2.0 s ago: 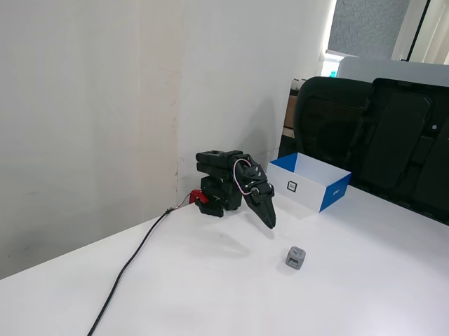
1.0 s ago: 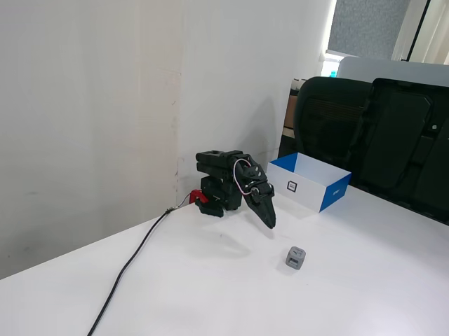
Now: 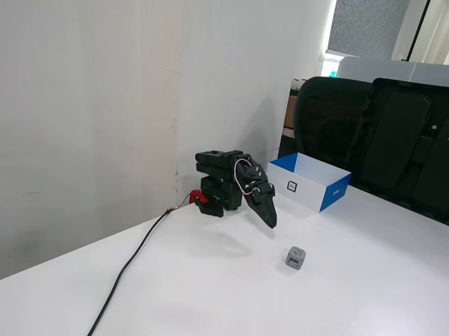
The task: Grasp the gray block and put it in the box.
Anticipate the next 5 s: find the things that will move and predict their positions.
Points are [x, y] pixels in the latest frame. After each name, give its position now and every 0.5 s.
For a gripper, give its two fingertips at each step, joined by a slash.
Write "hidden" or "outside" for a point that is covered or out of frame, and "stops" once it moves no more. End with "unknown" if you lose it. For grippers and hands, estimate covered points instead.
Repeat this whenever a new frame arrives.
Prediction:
black robot gripper: [272, 228]/[275, 226] [274, 228]/[277, 225] [267, 230]/[272, 228] [275, 231]/[280, 229] [282, 233]/[288, 231] [289, 234]/[295, 233] [293, 237]/[298, 235] [292, 241]/[302, 237] [291, 244]/[306, 239] [290, 248]/[307, 242] [290, 252]/[309, 244]

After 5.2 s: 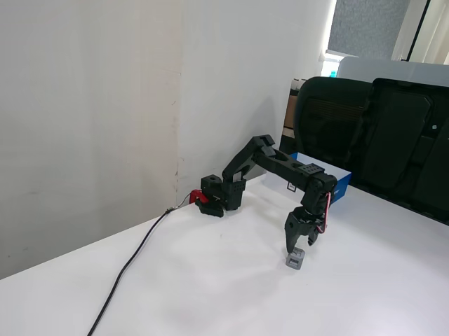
gray block: [295, 258] [295, 258] [295, 258] [295, 258] [295, 259] [302, 250] [313, 227] [322, 203] [321, 178] [309, 167] [301, 164]
black robot gripper: [290, 253]/[310, 245] [285, 256]/[307, 248] [284, 260]/[306, 252] [283, 263]/[304, 255] [284, 264]/[305, 257] [291, 255]/[312, 250] [303, 232]/[323, 228] [312, 208]/[332, 205] [313, 183]/[330, 178] [302, 173]/[316, 168] [295, 169]/[308, 163]

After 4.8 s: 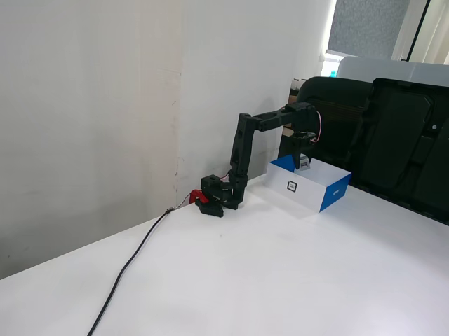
gray block: [303, 163] [299, 165] hidden [318, 182] stops
black robot gripper: [297, 169]/[309, 163] [293, 169]/[305, 164] [292, 171]/[303, 165] [293, 171]/[304, 165] [294, 176]/[298, 174] [297, 186]/[300, 185] [287, 201]/[292, 200] [280, 210]/[284, 208] [276, 221]/[279, 219] [275, 225]/[278, 223] [275, 226]/[279, 223]

